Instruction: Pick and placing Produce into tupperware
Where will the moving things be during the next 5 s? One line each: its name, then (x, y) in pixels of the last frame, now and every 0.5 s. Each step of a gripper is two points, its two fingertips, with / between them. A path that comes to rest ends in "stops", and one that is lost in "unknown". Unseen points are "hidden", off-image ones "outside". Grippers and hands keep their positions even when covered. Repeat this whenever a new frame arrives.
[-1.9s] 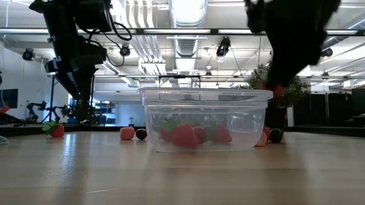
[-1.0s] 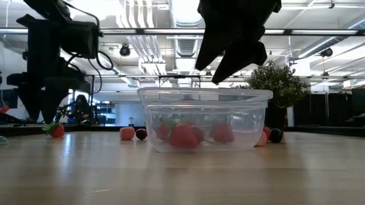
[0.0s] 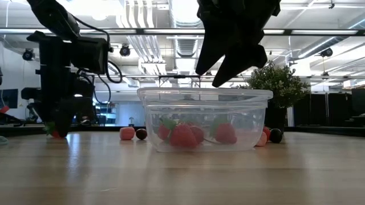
clear plastic container: (205, 119) (205, 119) (205, 119) (205, 119) (205, 119) (195, 119) (185, 119) stops
red strawberry: (224, 132) (224, 132) (224, 132) (224, 132) (225, 132) (217, 132) (209, 132) (209, 132) (210, 132) (213, 132) (216, 132)
red strawberry: (56, 130) (66, 125) (125, 88) (160, 109) (167, 133) (160, 133) (153, 133) stops
dark round grape: (275, 136) (275, 136) (275, 136) (275, 136) (275, 136) (275, 136) (275, 136) (275, 136) (264, 135) (237, 132) (210, 130)
robot's left gripper: (53, 129)/(62, 134) (65, 126)/(71, 128) (143, 67)/(146, 59) (166, 95)/(169, 86) (163, 96)/(162, 88) (154, 105)/(151, 101) (155, 95)/(153, 91) (160, 74)/(159, 68) (159, 75)/(158, 69) (159, 76)/(158, 70) (157, 77)/(156, 72)
robot's right gripper: (199, 75)/(214, 86) (201, 77)/(216, 87) (219, 67)/(232, 74) (282, 59)/(288, 60) (322, 106)/(321, 96) (287, 110)/(287, 112) (285, 126)/(275, 123) (282, 140)/(274, 134) (278, 141)/(274, 138) (281, 139)/(279, 138) (217, 66)/(218, 72)

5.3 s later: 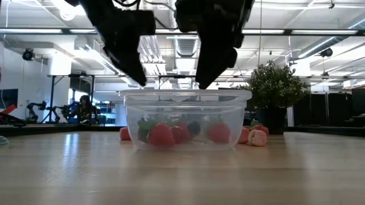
dark round grape: (194, 128) (197, 130) (201, 132) (203, 133) stops
small pinkish-red fruit: (127, 133) (127, 133) (127, 133) (128, 125) (132, 106) (135, 86) (148, 86) (175, 114) (191, 132) stops
robot's left gripper: (143, 84)/(143, 81) (120, 102)/(114, 103) (126, 118)/(120, 121) (132, 129)/(126, 132) (131, 136)/(126, 139) (129, 125)/(128, 125) (152, 62)/(150, 57) (170, 84)/(169, 76) (145, 88)/(142, 78) (131, 101)/(129, 97) (123, 109)/(120, 107)
robot's right gripper: (199, 82)/(202, 88) (205, 44)/(212, 51) (211, 24)/(221, 31) (212, 32)/(223, 38) (215, 39)/(226, 44) (233, 46)/(240, 54) (277, 85)/(279, 90) (278, 92)/(283, 96) (275, 93)/(280, 96) (275, 116)/(284, 119) (254, 115)/(277, 125)

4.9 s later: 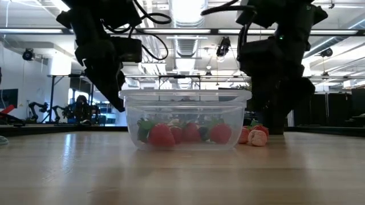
red strawberry: (259, 133) (258, 133) (257, 133) (257, 133) (255, 134) (254, 133) (252, 132) (234, 119) (204, 97) (194, 132) (196, 132)
pale peach-colored fruit: (258, 138) (253, 138) (250, 138) (249, 138) (251, 137) (250, 137) (247, 138) stops
robot's left gripper: (122, 109)/(120, 107) (122, 109)/(119, 107) (122, 108)/(120, 106) (123, 108)/(121, 106) (123, 108)/(121, 106) (123, 108)/(121, 106) (124, 108)/(122, 105) (125, 107)/(123, 105) (126, 107)/(124, 105) stops
robot's right gripper: (256, 113)/(276, 123) (267, 129)/(277, 134) (267, 138)/(265, 135) (265, 138)/(260, 133) (252, 134)/(249, 132) (264, 144)/(259, 140) (261, 143)/(258, 140) (249, 126)/(251, 125) (198, 56)/(203, 65) (193, 76)/(200, 82) (228, 67)/(236, 65)

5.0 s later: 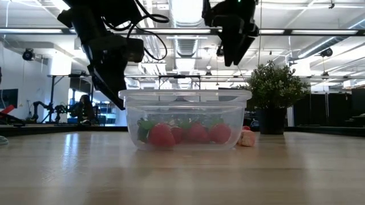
dark red cherry: (141, 134) (141, 134) (141, 134) (141, 134) (141, 134) (141, 134) (141, 134) (141, 134) (141, 134) (141, 134) (135, 98)
robot's left gripper: (124, 107)/(126, 103) (124, 107)/(125, 104) (129, 103)/(130, 100) (130, 115)/(125, 114) (135, 131)/(130, 134) (141, 132)/(139, 134) (143, 131)/(141, 132) (142, 133)/(139, 133) (146, 140)/(144, 141) (141, 137)/(140, 137) (145, 105)/(145, 105)
robot's right gripper: (228, 67)/(236, 65) (221, 79)/(230, 78) (222, 105)/(224, 100) (214, 92)/(220, 89) (210, 82)/(217, 80) (208, 81)/(215, 79) stops

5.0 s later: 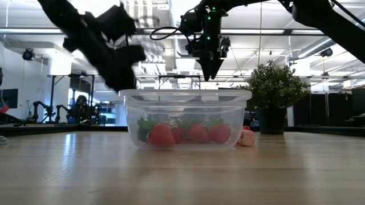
dark red cherry: (135, 98) (158, 91) hidden hidden hidden hidden hidden hidden hidden hidden hidden
robot's left gripper: (145, 105)/(145, 105) (155, 95)/(154, 91) (165, 81)/(163, 66) (165, 54)/(166, 40) (165, 56)/(165, 44) (165, 56)/(165, 44) (165, 57)/(165, 44) (165, 57)/(165, 44) (164, 57)/(165, 45) (153, 71)/(154, 60) (137, 62)/(135, 51)
robot's right gripper: (207, 81)/(213, 79) (208, 81)/(213, 79) (222, 89)/(227, 87) (236, 116)/(240, 113) (249, 127)/(250, 123) (245, 130)/(246, 126) (247, 133)/(248, 130) (248, 133)/(249, 131) (246, 131)/(247, 130) (209, 99)/(211, 100) (204, 55)/(207, 60)

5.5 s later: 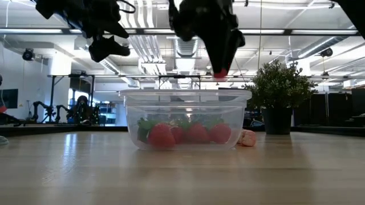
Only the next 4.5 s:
robot's left gripper: (128, 54)/(128, 40) (126, 59)/(126, 44) (128, 76)/(128, 65) (128, 76)/(128, 65) (128, 77)/(128, 66) (128, 77)/(128, 66) (129, 78)/(129, 67) (131, 82)/(132, 71) (138, 81)/(139, 71) (139, 79)/(140, 68)
robot's right gripper: (219, 72)/(224, 75) (188, 49)/(204, 57) (247, 22)/(254, 32) (289, 77)/(294, 79) (275, 126)/(280, 126) (254, 138)/(259, 137) (244, 137)/(248, 137) (243, 137)/(248, 138) (244, 145)/(248, 145) (241, 148)/(244, 147)

